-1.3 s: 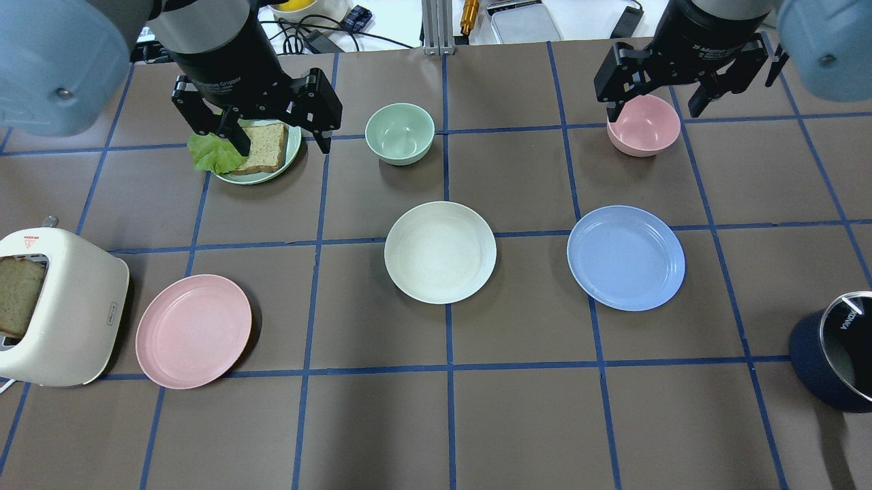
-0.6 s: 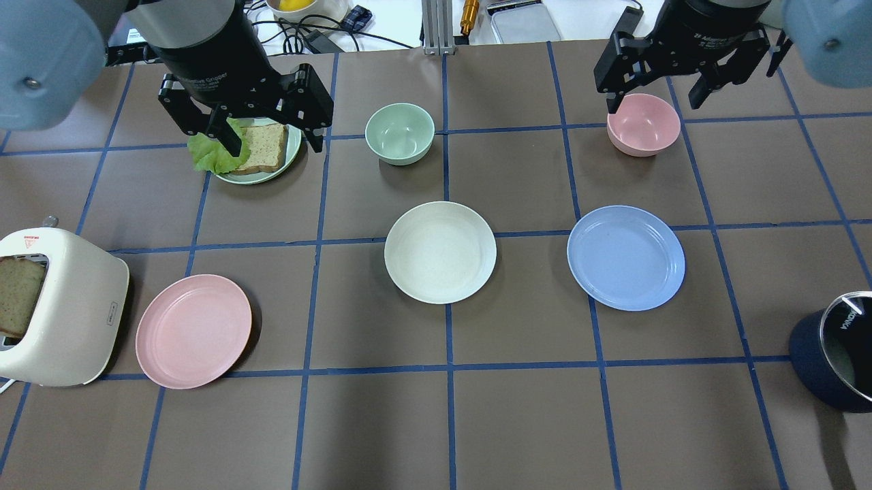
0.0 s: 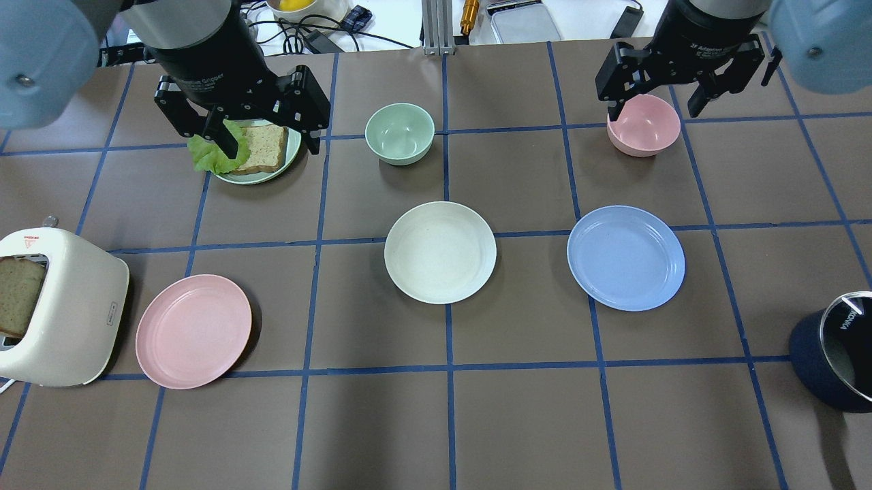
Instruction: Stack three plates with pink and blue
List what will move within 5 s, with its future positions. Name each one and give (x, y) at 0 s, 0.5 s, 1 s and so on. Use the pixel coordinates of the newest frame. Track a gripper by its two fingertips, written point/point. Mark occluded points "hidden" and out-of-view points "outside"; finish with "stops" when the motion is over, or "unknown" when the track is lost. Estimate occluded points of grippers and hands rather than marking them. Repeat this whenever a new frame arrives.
pink plate: (193, 331) (193, 331) (193, 331) (193, 331) (193, 331) (193, 331) (193, 331) (196, 330) (203, 321) (230, 275) (312, 237)
blue plate: (625, 257) (625, 257) (625, 257) (625, 257) (625, 257) (623, 257) (619, 257) (622, 239) (634, 213) (638, 201) (639, 200)
robot's left gripper: (239, 153)/(314, 148) (228, 151)/(303, 144) (228, 157)/(303, 151) (214, 214)/(284, 210) (207, 280)/(265, 273) (219, 330)/(263, 327) (228, 339)/(267, 336) (247, 339)/(253, 338) (255, 313)/(257, 313) (285, 265)/(287, 265) (368, 220)/(370, 220)
robot's right gripper: (615, 114)/(688, 111) (608, 129)/(676, 128) (638, 141)/(701, 143) (661, 196)/(715, 198) (651, 243)/(693, 247) (659, 251)/(694, 257) (663, 252)/(676, 254) (674, 246)/(675, 247) (692, 210)/(694, 210) (696, 199)/(698, 200) (697, 198)/(699, 198)

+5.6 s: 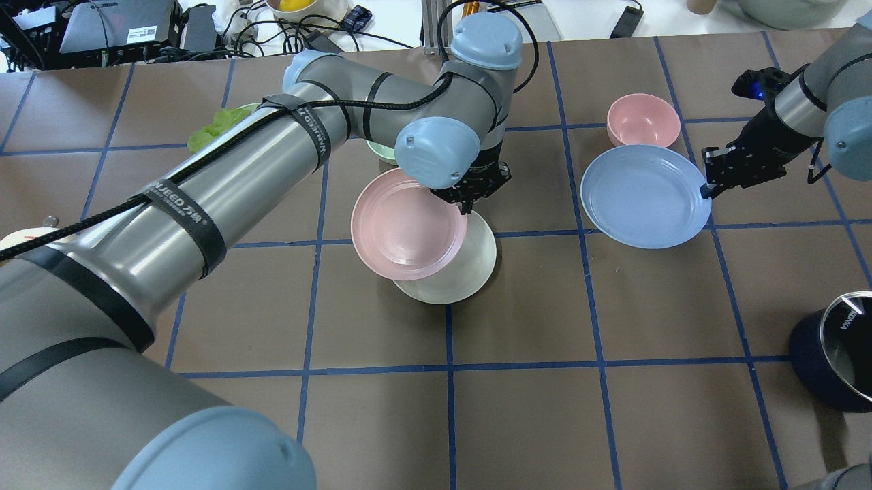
pink plate: (409, 225) (424, 238) (436, 249) stops
blue plate: (646, 196) (649, 194) (652, 191) (647, 190) (611, 199) (536, 218) (487, 234) (450, 249) (446, 249) stops
robot's left gripper: (461, 209)/(463, 209) (480, 225)/(482, 225) (487, 232)/(489, 231) (475, 218)/(501, 213) (392, 167)/(449, 159) (293, 156)/(357, 145) (246, 182)/(310, 173) (227, 169)/(296, 165) (224, 173)/(294, 170) (219, 172)/(289, 169) (216, 170)/(287, 167)
robot's right gripper: (706, 193)/(707, 193) (711, 188)/(713, 189) (713, 187)/(714, 187) (714, 184)/(716, 184) (684, 196)/(686, 197) (605, 215)/(607, 215) (528, 248)/(530, 249) (508, 258)/(510, 258) (498, 232)/(510, 236) (508, 185)/(538, 194) (582, 150)/(617, 155)

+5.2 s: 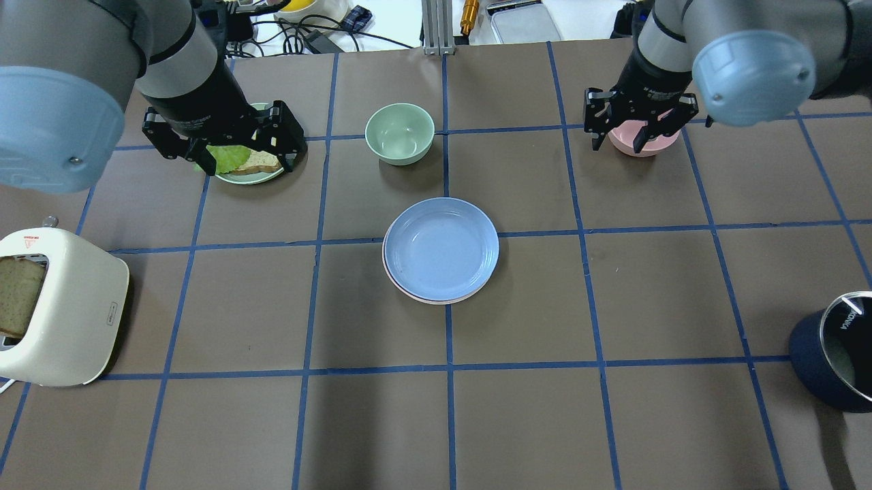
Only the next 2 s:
robot's right gripper: (599, 143)/(637, 146) (606, 131)/(659, 128) (596, 125)/(666, 120) (593, 124)/(663, 121) (595, 131)/(666, 128)

